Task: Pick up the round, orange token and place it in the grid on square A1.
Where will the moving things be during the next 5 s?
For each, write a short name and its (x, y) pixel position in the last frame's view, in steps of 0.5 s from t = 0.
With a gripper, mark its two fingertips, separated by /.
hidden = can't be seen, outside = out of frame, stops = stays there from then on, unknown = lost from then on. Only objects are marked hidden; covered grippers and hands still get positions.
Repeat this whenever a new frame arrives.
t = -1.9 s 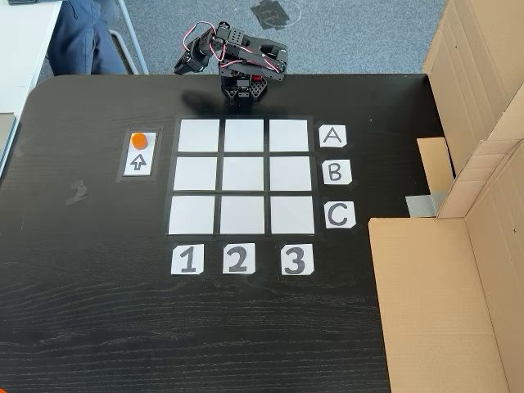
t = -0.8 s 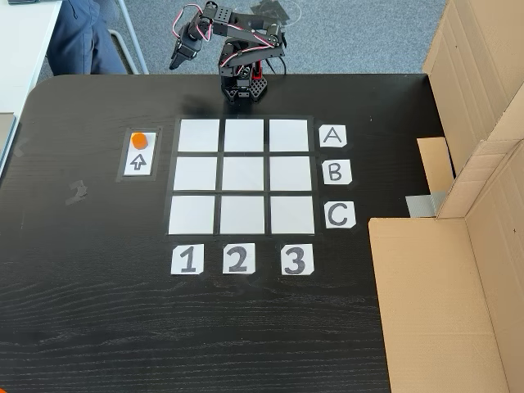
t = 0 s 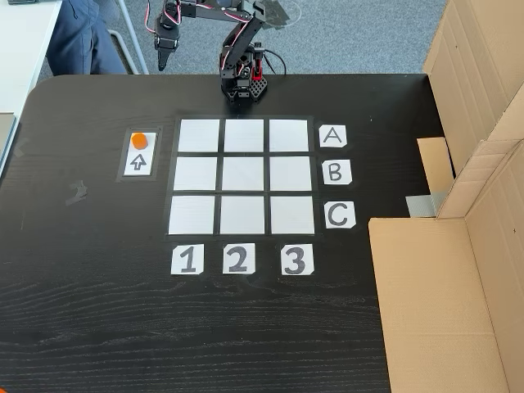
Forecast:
gripper: (162, 66)/(162, 58) (153, 86)/(150, 78) (149, 102)/(142, 90) (144, 116)/(135, 101) (142, 129)/(132, 113) (143, 138)/(132, 121) (142, 141)/(132, 124) (141, 142)/(132, 124) (140, 142)/(132, 125) (139, 143)/(135, 132) (140, 143)/(136, 135)

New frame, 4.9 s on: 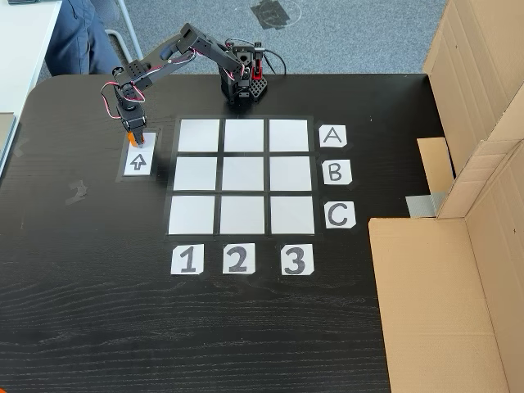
round orange token: (135, 138) (138, 122) (141, 105) (151, 92) (182, 101) (194, 112) (195, 120) (196, 126) stops
gripper: (140, 143)/(136, 135) (137, 137)/(133, 129) (131, 112)/(127, 104) (156, 97)/(151, 89) (190, 104)/(183, 97) (198, 116)/(191, 109) (200, 123)/(193, 117) (199, 131)/(191, 124) (200, 132)/(192, 125) (201, 132)/(192, 125) (197, 133)/(182, 119)

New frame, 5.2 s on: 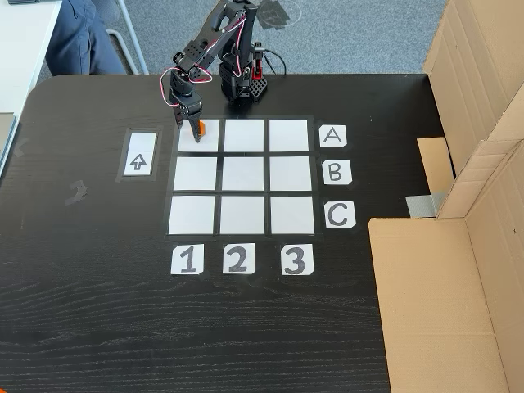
gripper: (188, 133)/(173, 119) (159, 113)/(148, 96) (156, 73)/(154, 59) (168, 59)/(171, 48) (174, 69)/(176, 63) (176, 77)/(177, 74) stops

